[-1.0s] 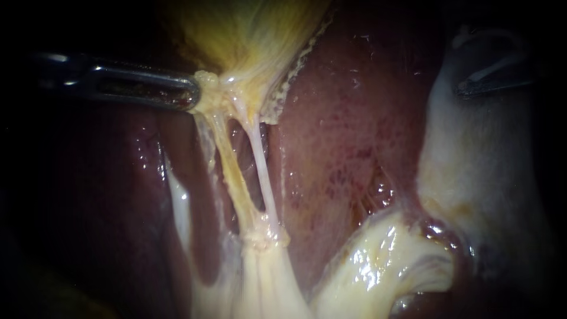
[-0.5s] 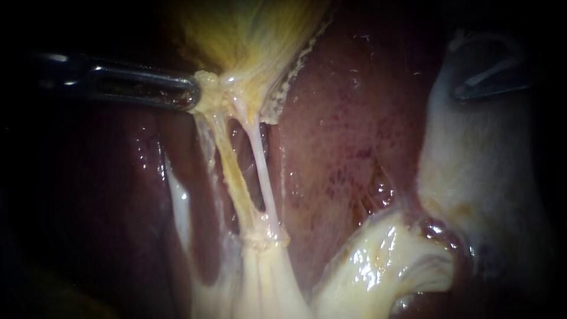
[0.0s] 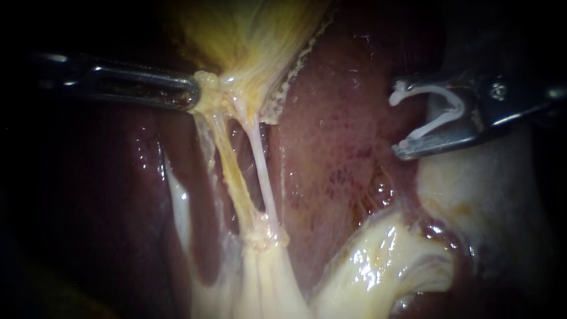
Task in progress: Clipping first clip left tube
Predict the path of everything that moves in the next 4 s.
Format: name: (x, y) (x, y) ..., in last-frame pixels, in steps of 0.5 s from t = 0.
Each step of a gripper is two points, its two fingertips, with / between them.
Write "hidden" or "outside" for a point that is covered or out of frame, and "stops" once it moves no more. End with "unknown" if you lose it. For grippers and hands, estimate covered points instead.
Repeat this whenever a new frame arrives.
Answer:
white surgical clip: (427, 113) (374, 155) (327, 188) (292, 206) (277, 207) (264, 207) (251, 215) (238, 227) (229, 234)
yellowish tube (cystic duct): (231, 172) (231, 172) (231, 172) (231, 172) (231, 172) (231, 172) (229, 174) (225, 178) (223, 181)
right gripper: (394, 84)/(394, 152) (342, 127)/(343, 192) (297, 159)/(298, 226) (263, 179)/(263, 244) (252, 185)/(248, 243) (242, 186)/(239, 242) (228, 200)/(225, 244) (212, 221)/(208, 248) (202, 234)/(198, 251)

